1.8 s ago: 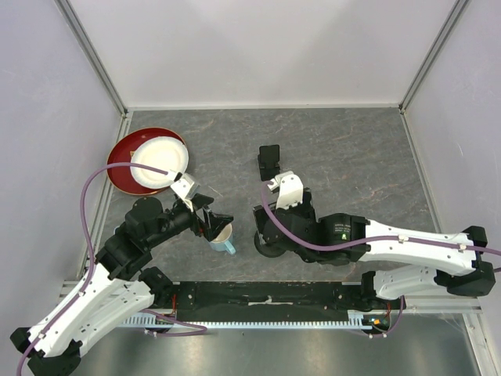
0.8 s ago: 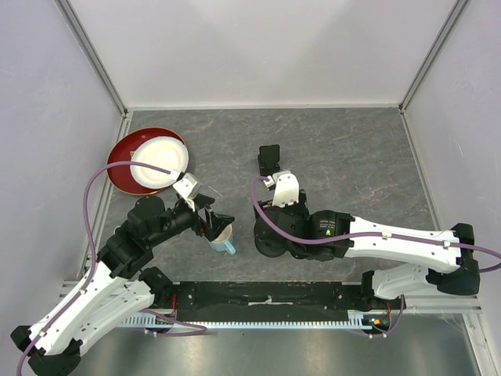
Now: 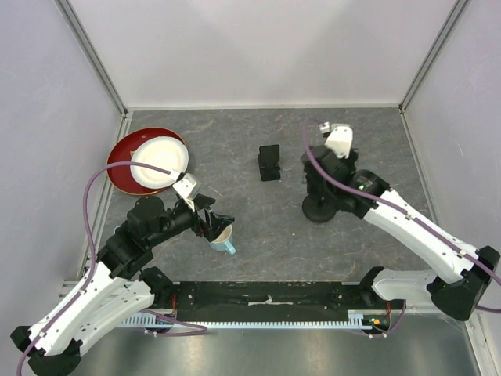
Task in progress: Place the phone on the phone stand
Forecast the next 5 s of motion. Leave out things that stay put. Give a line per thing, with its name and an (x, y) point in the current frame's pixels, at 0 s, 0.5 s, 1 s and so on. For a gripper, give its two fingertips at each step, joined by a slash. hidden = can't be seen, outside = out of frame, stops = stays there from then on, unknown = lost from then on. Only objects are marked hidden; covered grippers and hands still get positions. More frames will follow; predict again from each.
tall round-base stand with black phone: (323, 190) (360, 153) (371, 113) (373, 104) stops
robot's left gripper: (216, 200)/(234, 217) (223, 205)/(238, 222) stops
robot's right gripper: (314, 167)/(341, 169) (352, 125)/(377, 128) (369, 90)/(392, 91) (370, 77)/(392, 75) (371, 75)/(393, 74) (379, 75)/(406, 77) (390, 53)/(419, 60) (382, 120)/(387, 123) (376, 134)/(379, 138) (376, 117)/(376, 117) (370, 109)/(370, 109)

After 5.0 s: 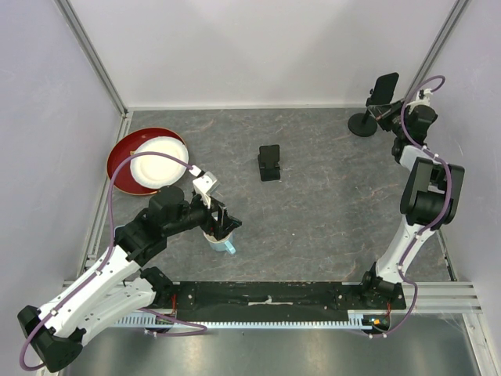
robot's left gripper: (226, 206)/(241, 221) (226, 206)/(241, 221) (226, 206)/(241, 221) (226, 206)/(241, 221) (226, 206)/(241, 221) (226, 206)/(241, 221) (226, 206)/(241, 221) (225, 206)/(241, 221) (224, 205)/(239, 221) (217, 206)/(233, 221) (209, 207)/(225, 223)
robot's right gripper: (370, 108)/(370, 108) (366, 107)/(366, 107) (360, 101)/(360, 101) (379, 109)/(379, 109) (373, 104)/(373, 104) (369, 102)/(369, 102) (363, 101)/(363, 101) (368, 110)/(377, 117) (289, 159)/(312, 154) (262, 167)/(286, 162) (258, 158)/(282, 156)

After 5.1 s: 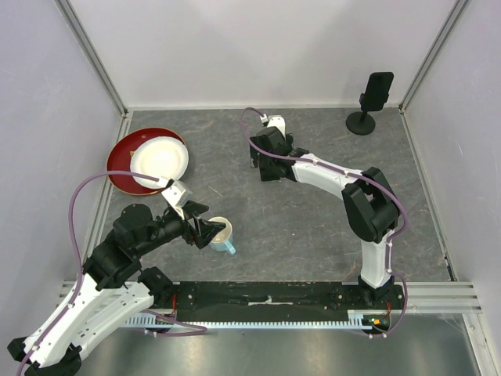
small black folding phone stand: (269, 163) (268, 162) (279, 154) (312, 131) (321, 121) stops
robot's left gripper: (210, 207)/(225, 223) (210, 207)/(225, 223) (210, 207)/(225, 223) (210, 208)/(225, 223) (211, 208)/(227, 223) (211, 208)/(227, 222) (201, 204)/(220, 214) (175, 185)/(201, 176) (133, 217)/(141, 192) (146, 238)/(148, 214) (152, 244)/(150, 221)
robot's right gripper: (258, 158)/(282, 156) (260, 157)/(280, 155) (266, 152)/(284, 150) (314, 124)/(331, 124) (315, 116)/(332, 116) (313, 118)/(335, 118) (285, 164)/(310, 163) (282, 197)/(306, 192) (282, 202)/(306, 195) stops

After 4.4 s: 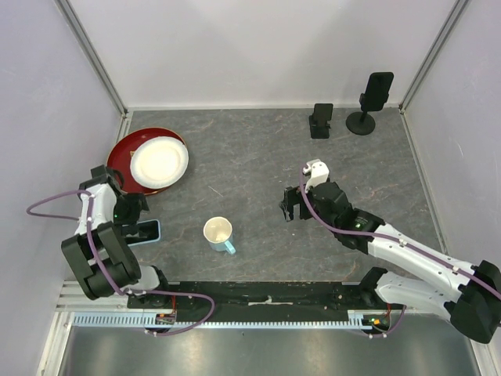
phone in light blue case: (137, 233) (137, 233) (137, 233) (137, 233) (137, 234) (136, 235) (130, 221) (142, 180) (248, 171) (263, 177) (271, 184)
robot's left gripper: (144, 237)/(146, 212) (152, 243)/(150, 221) (152, 244)/(150, 222) (152, 244)/(150, 221) (153, 244)/(150, 222) (152, 240)/(149, 224) (146, 230)/(142, 209) (157, 196)/(159, 177) (242, 183)/(260, 183) (261, 198)/(280, 205) (261, 199)/(279, 206)
robot's right gripper: (281, 203)/(305, 194) (281, 204)/(306, 195) (281, 204)/(306, 194) (281, 205)/(305, 195) (281, 205)/(305, 195) (280, 206)/(305, 196) (281, 206)/(305, 196) (280, 209)/(303, 199) (292, 191)/(315, 188) (292, 179)/(310, 177) (271, 188)/(279, 187)

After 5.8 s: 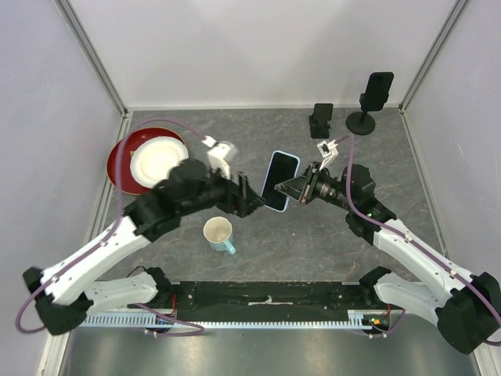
phone in light blue case: (280, 181) (282, 182) (283, 183) (283, 183) (282, 183) (278, 184) (271, 185) (275, 192) (269, 193) (260, 190) (254, 190)
robot's left gripper: (246, 192)/(265, 200) (255, 210)/(261, 216) (259, 211)/(260, 222) (263, 205)/(265, 209) (268, 204)/(269, 205) (260, 203)/(262, 204) (256, 207)/(258, 208) (261, 204)/(270, 213) (270, 208)/(270, 209) (255, 205)/(256, 205) (252, 204)/(253, 204)
robot's right gripper: (276, 186)/(277, 186) (277, 187)/(277, 186) (278, 189)/(278, 188) (278, 190)/(277, 189) (279, 188)/(280, 187) (270, 191)/(281, 182) (270, 182)/(270, 182) (275, 190)/(274, 190) (272, 189)/(272, 180) (249, 178)/(267, 174) (238, 182)/(261, 178)

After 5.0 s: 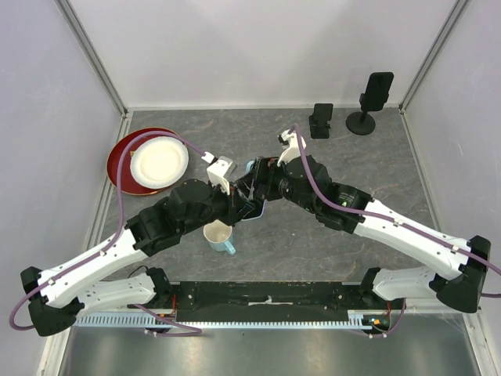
phone in light blue case: (254, 190) (253, 190) (262, 188) (294, 179) (309, 150) (318, 109) (317, 105) (319, 107) (320, 109) stops
robot's left gripper: (252, 204)/(253, 204) (250, 203)/(251, 204) (245, 201)/(257, 207) (217, 185)/(243, 195) (211, 186)/(237, 198) (206, 182)/(233, 193) (204, 181)/(231, 190) stops
robot's right gripper: (238, 182)/(261, 178) (239, 177)/(264, 174) (241, 178)/(264, 175) (290, 172)/(312, 171) (306, 141)/(327, 142) (314, 94)/(335, 96) (312, 92)/(332, 93) (315, 96)/(335, 96) (316, 97)/(335, 97) stops

